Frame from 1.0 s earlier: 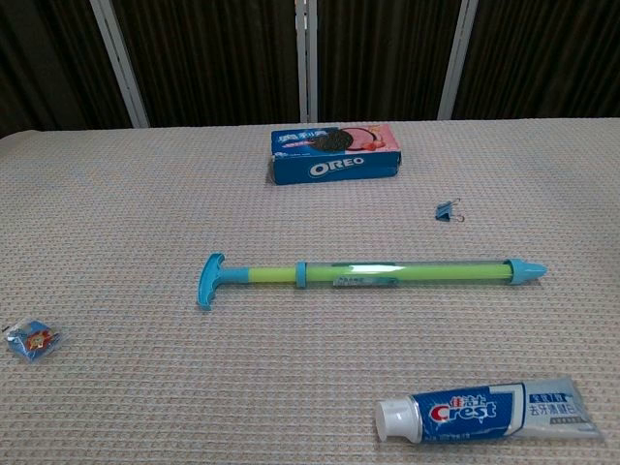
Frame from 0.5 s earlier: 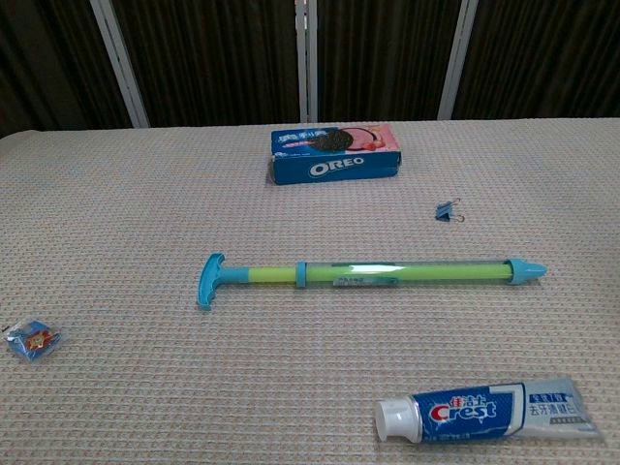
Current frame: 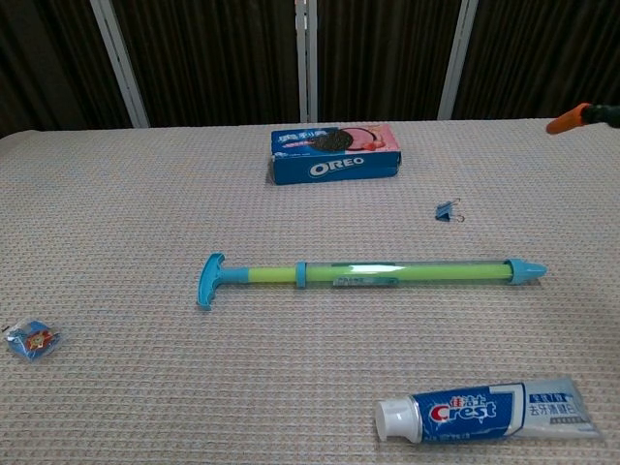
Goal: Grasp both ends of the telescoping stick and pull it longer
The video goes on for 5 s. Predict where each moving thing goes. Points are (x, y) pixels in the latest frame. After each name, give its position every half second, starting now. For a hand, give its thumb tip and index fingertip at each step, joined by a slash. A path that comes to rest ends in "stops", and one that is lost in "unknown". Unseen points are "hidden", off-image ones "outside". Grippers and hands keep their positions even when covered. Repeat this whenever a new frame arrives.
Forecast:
green and blue telescoping stick: (372, 274) (372, 274) (372, 274) (372, 274) (371, 275) (368, 281) (360, 285) (356, 286) (355, 289) (355, 289) (355, 284)
left robot hand: outside outside outside outside outside outside (181, 297)/(219, 234) (220, 298)/(241, 270) (220, 308)/(237, 285) (223, 312)/(236, 294) (220, 304)/(230, 289)
right robot hand: (618, 211)/(548, 131) (489, 274)/(451, 224) (475, 277)/(450, 245) (477, 283)/(459, 258) (474, 282)/(461, 265) (471, 285)/(459, 269) (465, 286)/(453, 270) (461, 288)/(449, 272) (462, 290)/(449, 274) (464, 287)/(450, 272) (465, 282)/(453, 266)

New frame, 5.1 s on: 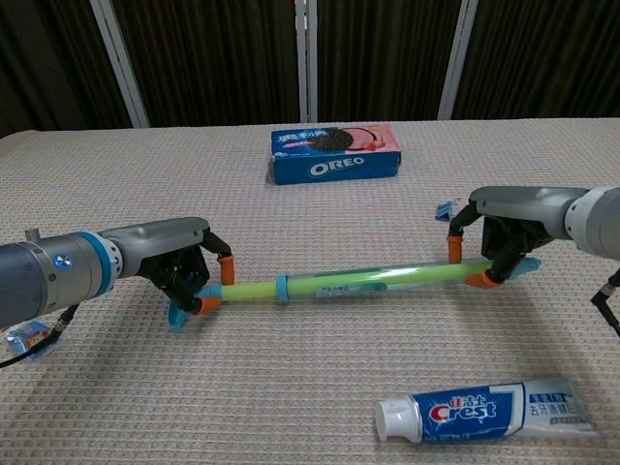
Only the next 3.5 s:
green and blue telescoping stick: (355, 282) (347, 255) (344, 240) (345, 232) (350, 227) (353, 232) (330, 264) (330, 264)
left robot hand: (219, 301)/(228, 286) (180, 280)/(188, 265) (139, 270)/(147, 257) (117, 268)/(124, 255) (104, 264)/(110, 251) (97, 261)/(108, 234) (71, 253)/(103, 157) outside
right robot hand: (466, 280)/(454, 264) (486, 250)/(476, 233) (509, 228)/(498, 214) (536, 214)/(525, 201) (562, 207)/(551, 193) (579, 208)/(564, 181) (599, 220)/(562, 129) outside

